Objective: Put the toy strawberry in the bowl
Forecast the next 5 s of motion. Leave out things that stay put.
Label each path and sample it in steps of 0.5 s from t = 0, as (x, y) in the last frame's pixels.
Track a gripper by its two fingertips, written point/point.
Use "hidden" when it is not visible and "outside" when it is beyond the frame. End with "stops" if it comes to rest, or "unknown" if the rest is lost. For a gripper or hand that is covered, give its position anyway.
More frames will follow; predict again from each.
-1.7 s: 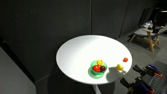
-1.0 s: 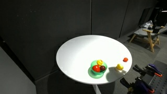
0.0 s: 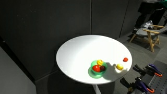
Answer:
gripper: (137, 29)/(134, 34) (133, 33)/(129, 37) (131, 38)/(127, 43) (135, 42)/(130, 47) (135, 45)/(131, 49) (135, 46)/(131, 50) (134, 45)/(130, 49) (131, 46)/(126, 49) (128, 48)/(123, 51) (128, 52)/(123, 55) (129, 54)/(124, 58)

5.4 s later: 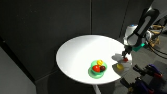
red toy strawberry: (126, 60) (126, 60) (126, 60) (126, 60) (127, 59) (128, 56) (127, 52) (123, 50) (118, 50) (114, 50) (112, 52)
gripper: (129, 55)/(124, 58) (129, 56)/(124, 59) (130, 56)/(125, 60) (129, 57)/(125, 60) (128, 58)/(126, 60) (130, 56)/(127, 58) (129, 52)/(127, 53) (124, 48)/(122, 50) (119, 48)/(117, 50) (115, 50)/(112, 52) (111, 51)/(109, 54)

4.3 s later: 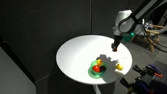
red toy strawberry: (115, 50) (113, 51) (111, 53) (109, 54) (109, 56) (109, 56) (109, 57) (108, 58) (107, 59) (107, 62) (106, 64)
gripper: (116, 49)/(114, 51) (112, 51)/(110, 53) (110, 52)/(109, 54) (110, 53)/(108, 56) (109, 54)/(108, 57) (110, 55)/(108, 58) (110, 55)/(109, 58) (109, 55)/(108, 58) (107, 57)/(107, 61) (107, 60)/(106, 64) (106, 62)/(105, 66)

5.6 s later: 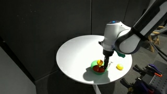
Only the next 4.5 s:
gripper: (106, 61)/(105, 68) (109, 60)/(107, 67) (113, 57)/(110, 63) (118, 54)/(113, 59) (121, 50)/(116, 55) (121, 46)/(115, 50) (125, 43)/(119, 48) (129, 41)/(124, 46) (130, 40)/(125, 45) (131, 40)/(125, 45)

